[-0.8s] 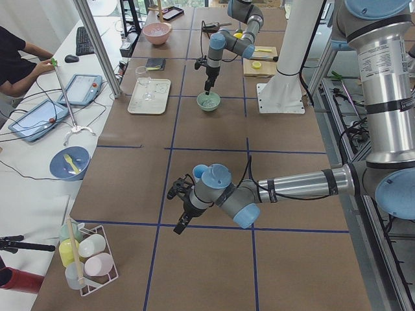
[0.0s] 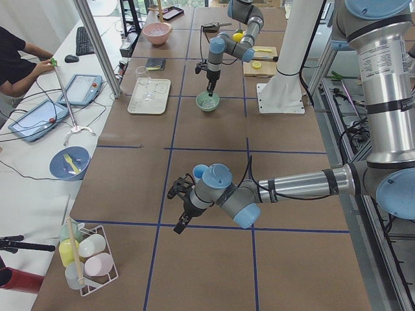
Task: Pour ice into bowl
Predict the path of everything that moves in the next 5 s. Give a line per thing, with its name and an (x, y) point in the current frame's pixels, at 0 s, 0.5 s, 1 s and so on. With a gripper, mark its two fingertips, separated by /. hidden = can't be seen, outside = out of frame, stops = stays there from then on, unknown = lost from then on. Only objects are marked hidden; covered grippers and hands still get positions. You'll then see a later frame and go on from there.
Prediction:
green bowl: (207, 102) (206, 76) (206, 57) (209, 42) (210, 42) (211, 43) stops
robot's left gripper: (176, 230)/(187, 213) (176, 230)/(187, 213) (176, 227)/(188, 210) (177, 224)/(189, 207) (177, 222)/(189, 205) (178, 221)/(190, 204) (178, 221)/(190, 204) (178, 220)/(190, 204) (178, 218)/(190, 202) (178, 210)/(188, 192) (163, 210)/(173, 189)
robot's right gripper: (209, 96)/(210, 95) (207, 75)/(207, 75) (206, 49)/(206, 49) (209, 37)/(209, 37) (209, 39)/(209, 39) (210, 41)/(210, 40) (211, 42)/(211, 42) (211, 42)/(211, 41) (211, 37)/(212, 34) (208, 25)/(209, 21) (208, 11)/(207, 6)

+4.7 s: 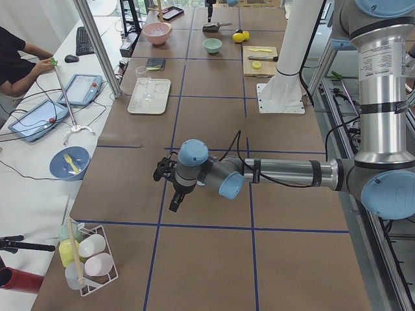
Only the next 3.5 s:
robot's left gripper: (173, 208)/(183, 189) (166, 211)/(174, 189) (178, 207)/(184, 185) (175, 207)/(182, 185) (174, 215)/(181, 192) (178, 219)/(185, 196) (179, 219)/(185, 196) (184, 221)/(192, 198)
robot's right gripper: (208, 20)/(208, 16) (208, 7)/(206, 2) (208, 5)/outside (208, 5)/(207, 0) (208, 8)/(206, 3) (207, 10)/(206, 5) stops

